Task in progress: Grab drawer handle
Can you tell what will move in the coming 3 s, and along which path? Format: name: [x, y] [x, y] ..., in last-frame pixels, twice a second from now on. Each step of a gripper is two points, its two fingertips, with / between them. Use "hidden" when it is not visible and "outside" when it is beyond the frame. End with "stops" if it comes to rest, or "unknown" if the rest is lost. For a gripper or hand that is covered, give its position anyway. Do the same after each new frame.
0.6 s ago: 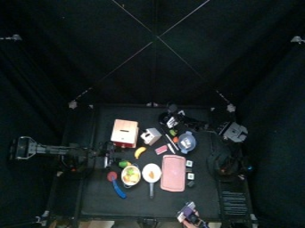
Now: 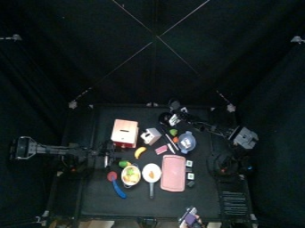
robot's left gripper: [125, 151]/[125, 161] [125, 150]/[126, 159] [124, 146]/[125, 154] [120, 148]/[123, 152] [118, 146]/[123, 149] [119, 146]/[125, 148] [120, 145]/[126, 146]
robot's right gripper: [163, 118]/[169, 113] [158, 121]/[161, 117] [148, 126]/[148, 124] [135, 128]/[135, 127] [127, 131]/[128, 130] stops

